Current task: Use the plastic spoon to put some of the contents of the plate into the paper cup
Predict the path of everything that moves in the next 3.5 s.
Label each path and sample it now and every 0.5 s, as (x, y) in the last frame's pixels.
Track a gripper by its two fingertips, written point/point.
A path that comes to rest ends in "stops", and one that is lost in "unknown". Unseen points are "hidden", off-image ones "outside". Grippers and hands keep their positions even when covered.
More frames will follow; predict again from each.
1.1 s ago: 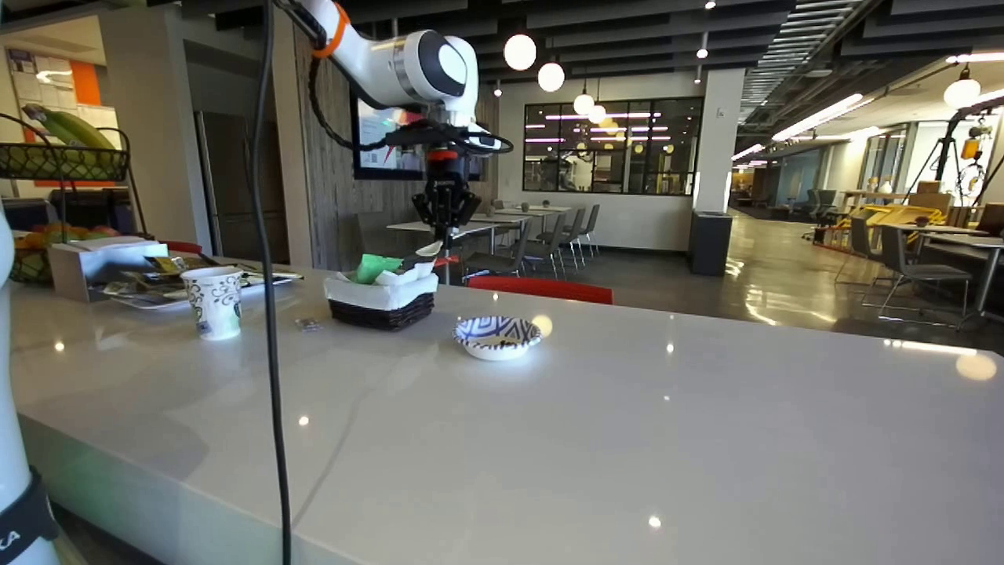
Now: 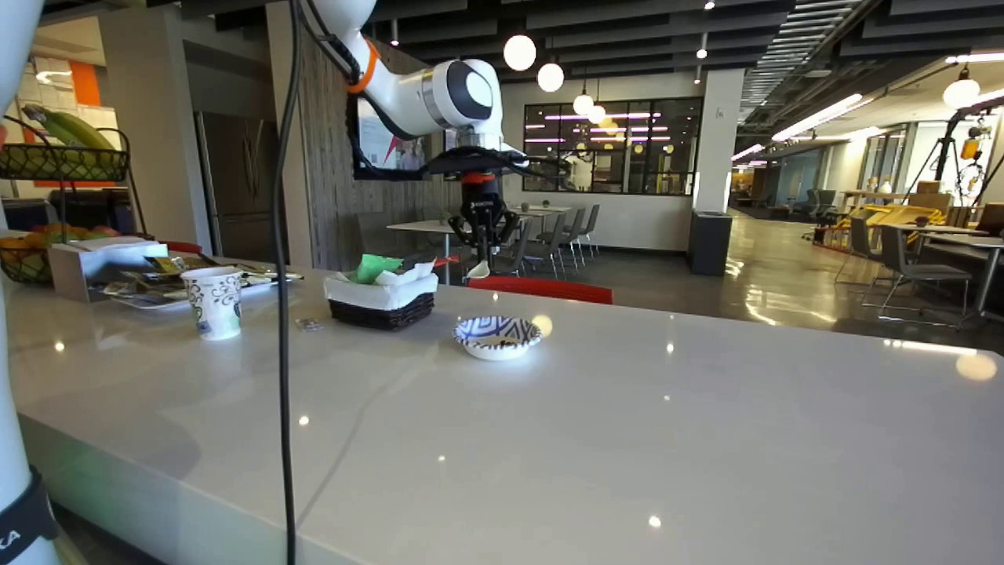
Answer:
white plastic spoon: (482, 265) (491, 288) (492, 305) (493, 318) stops
gripper: (492, 267)/(485, 267) (500, 290)/(493, 291) (501, 307)/(494, 307) (498, 315)/(491, 315) (498, 322)/(491, 322) (501, 329)/(489, 329) (515, 311)/(472, 311) (487, 239)/(437, 239)

